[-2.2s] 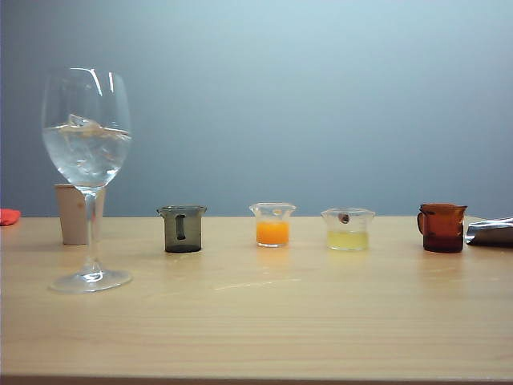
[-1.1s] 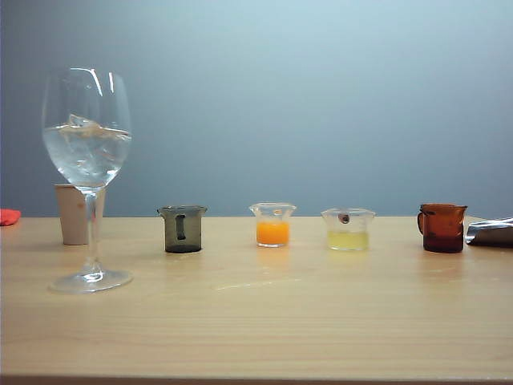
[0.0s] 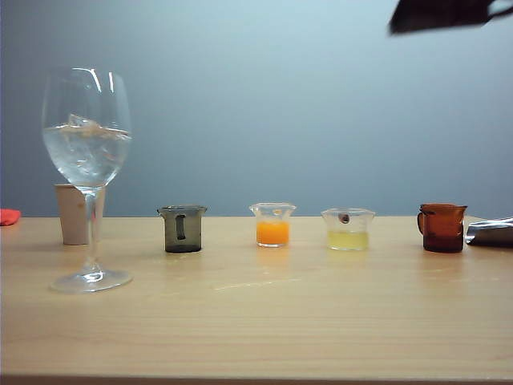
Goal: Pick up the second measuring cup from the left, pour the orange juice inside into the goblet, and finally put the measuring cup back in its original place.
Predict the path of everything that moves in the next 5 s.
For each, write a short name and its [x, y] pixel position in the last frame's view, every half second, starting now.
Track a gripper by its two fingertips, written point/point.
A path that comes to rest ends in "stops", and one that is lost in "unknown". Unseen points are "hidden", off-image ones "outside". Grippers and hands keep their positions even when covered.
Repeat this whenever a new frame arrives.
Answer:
robot's right gripper: [387, 29]/[391, 29] [294, 156]/[298, 156] [221, 190]/[281, 194] [244, 211]/[295, 214] [243, 205]/[292, 207] [250, 216]/[298, 220] [259, 222]/[305, 226] [255, 224]/[301, 229] [254, 226]/[299, 229] [256, 228]/[300, 232] [254, 223]/[297, 228]

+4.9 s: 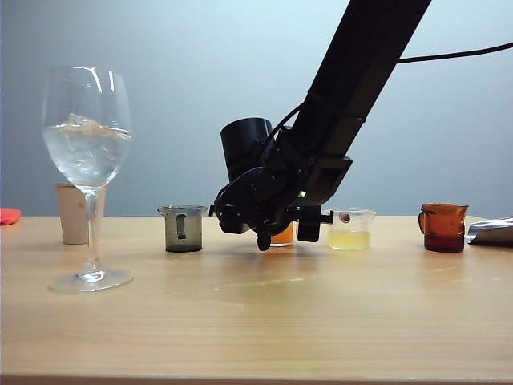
clear measuring cup for orange juice: [277, 225] [274, 225] [272, 225] [263, 216] [256, 204] [258, 191] [259, 141] [256, 78] [227, 44] [190, 32] [161, 28]
smoky gray measuring cup: [183, 229] [183, 229] [183, 229] [179, 229] [174, 228] stops
robot's right gripper: [256, 223]/[299, 227] [255, 231]/[291, 233] [259, 231]/[288, 233] [254, 231]/[282, 232] [242, 203]/[271, 203] [245, 202]/[273, 199] [243, 153]/[271, 152] [237, 95]/[265, 96] [198, 46]/[225, 53] [157, 39]/[184, 44] [131, 44]/[159, 45]

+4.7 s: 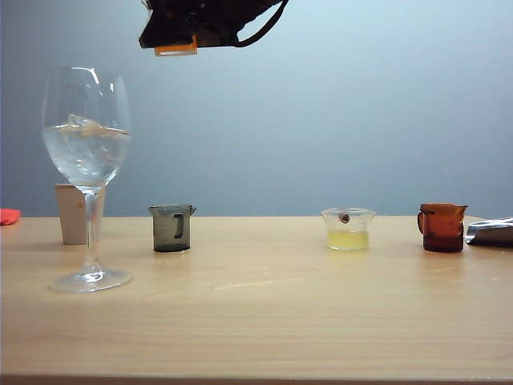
clear measuring cup for orange juice: [175, 29] [154, 27] [142, 31] [134, 35] [120, 32] [112, 31] stops
robot's right gripper: [147, 41]/[175, 44] [128, 44]/[156, 44] [115, 44]/[142, 38] [106, 50]/[132, 43] [99, 49]/[123, 36] [93, 50]/[114, 32] [92, 56]/[110, 35] [97, 59]/[114, 35] [98, 60]/[113, 34] [102, 62]/[112, 33] [101, 62]/[109, 31]

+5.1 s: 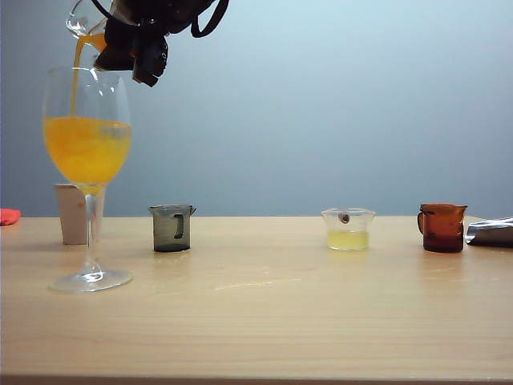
clear measuring cup for orange juice: [108, 32] [111, 29] [112, 25] [112, 20] [110, 22] [108, 22] [103, 22] [117, 23] [192, 29] [240, 75] [240, 134]
robot's right gripper: [101, 63]/[108, 31] [104, 61]/[108, 27] [106, 59]/[105, 23] [109, 54]/[104, 15] [109, 55]/[100, 14] [106, 54]/[95, 13] [100, 53]/[88, 12] [102, 53]/[108, 20] [160, 46]/[182, 32] [216, 90]/[243, 88] [217, 161]/[248, 159]

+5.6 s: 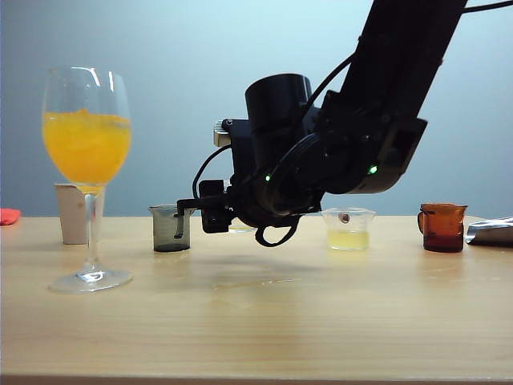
clear measuring cup for orange juice: [241, 207] [238, 208] [239, 211] [239, 214] [234, 225] [229, 228] [224, 229] stops
robot's right gripper: [218, 214]/[251, 212] [213, 213]/[244, 211] [214, 220]/[244, 218] [217, 224]/[247, 222] [213, 231]/[243, 229] [211, 237]/[241, 236] [198, 240]/[247, 238] [201, 247]/[249, 243] [198, 235]/[247, 232] [218, 214]/[264, 211] [250, 113]/[253, 114]

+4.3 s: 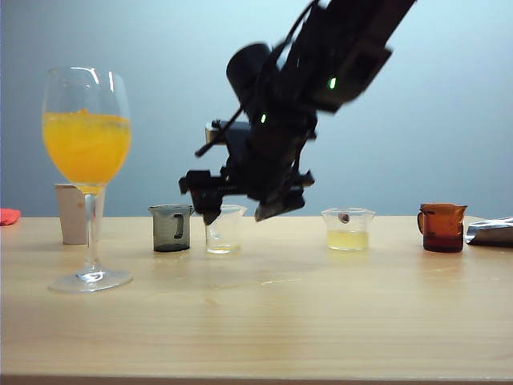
robot's right gripper: [203, 226]/[253, 222] [247, 157]/[250, 157] outside outside outside outside outside outside outside outside outside

